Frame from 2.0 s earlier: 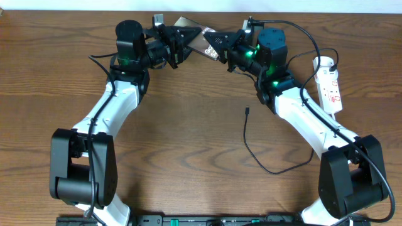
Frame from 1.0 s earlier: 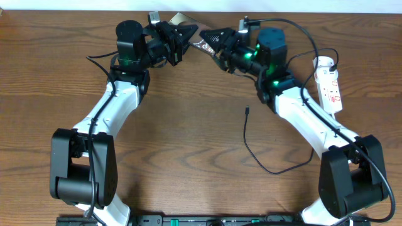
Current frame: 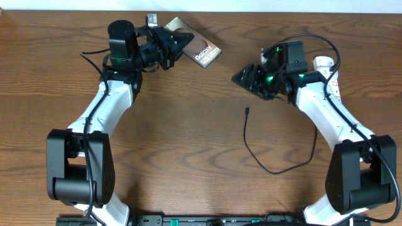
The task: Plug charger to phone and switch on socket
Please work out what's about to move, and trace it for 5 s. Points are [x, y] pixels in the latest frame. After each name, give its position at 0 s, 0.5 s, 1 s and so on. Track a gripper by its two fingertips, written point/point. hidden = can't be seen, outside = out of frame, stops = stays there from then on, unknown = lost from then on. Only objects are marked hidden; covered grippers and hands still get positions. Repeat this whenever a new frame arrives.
robot's right gripper: [233, 80]/[245, 88] [237, 101]/[248, 104] [240, 111]/[248, 114] [243, 111]/[251, 113] [242, 113]/[249, 115] [242, 112]/[242, 112] [247, 103]/[247, 103] [245, 109]/[245, 109] [245, 124]/[249, 123] [243, 130]/[251, 129] [235, 119]/[235, 119]

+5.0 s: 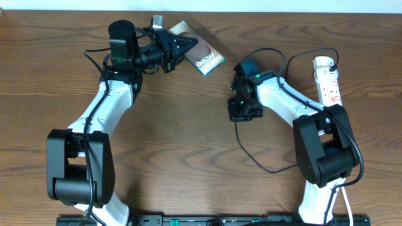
Galaxy smartphone: [196, 48] [180, 55] [177, 59] [184, 64] [188, 63] stops
black charging cable: [288, 119] [278, 114] [272, 112] [268, 110] [266, 112] [266, 111] stops
robot's left gripper: [196, 42]/[196, 41] [179, 50]/[179, 49] [180, 53]/[180, 53] [189, 59]/[189, 58] stops
robot's right gripper: [235, 119]/[235, 119] [224, 107]/[224, 107] [218, 106]/[218, 106] [210, 105]/[210, 105] [206, 111]/[206, 111] [208, 110]/[208, 110] [208, 106]/[208, 106] [208, 105]/[208, 105] stops

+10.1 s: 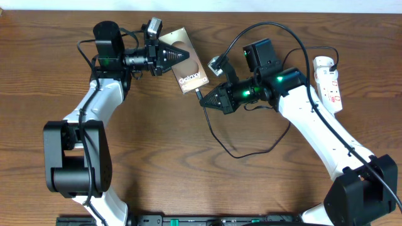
Galaxy smartphone: [184, 60] [184, 60] [183, 59] [182, 58] [181, 58] [181, 56] [182, 52] [182, 44] [199, 75] [208, 95] [204, 100]
black charging cable: [263, 108] [263, 107] [263, 107] [263, 107] [263, 107] [263, 106] [263, 105] [263, 101] [271, 114] [276, 121] [276, 122]
robot's left gripper: [188, 56]/[188, 55] [188, 55]/[188, 55] [188, 55]/[188, 55] [187, 54]/[187, 54] [186, 53]/[186, 53] [189, 57]/[189, 56] [189, 56]/[189, 56] [183, 35]/[183, 35] [202, 74]/[202, 74] [211, 96]/[212, 95] [205, 97]/[205, 97]
robot's right gripper: [202, 102]/[202, 102] [202, 102]/[202, 102] [201, 101]/[201, 101] [200, 99]/[200, 99] [200, 97]/[200, 97] [201, 97]/[207, 94] [239, 83]/[249, 80] [247, 84]/[260, 81] [251, 86]/[267, 84] [253, 87]/[269, 85] [254, 88]/[270, 86]

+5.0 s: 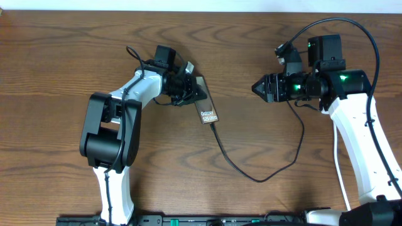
robot's left gripper: [204, 97]/[205, 97] [204, 97]/[205, 97] [201, 100]/[207, 97] [195, 103]/[204, 99] [186, 104]/[198, 99] [154, 82]/[168, 77] [132, 67]/[161, 57] stops
robot's right gripper: [254, 88]/[270, 86] [253, 88]/[270, 86] [254, 89]/[271, 88] [255, 90]/[273, 88] [256, 90]/[273, 88] [277, 81]/[299, 85] [327, 80]/[356, 92] [341, 87]/[367, 101] [343, 82]/[369, 95] [339, 85]/[364, 97] [340, 82]/[365, 94]

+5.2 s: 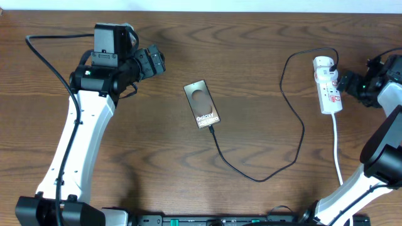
robot's right gripper: [340, 82]/[365, 93] [338, 81]/[362, 93] [337, 82]/[361, 93] [336, 82]/[361, 93] [336, 82]/[361, 93] [334, 83]/[359, 95] [326, 85]/[350, 97] [353, 75]/[389, 83] [337, 111]/[373, 122] [340, 110]/[379, 120] [319, 110]/[361, 110]

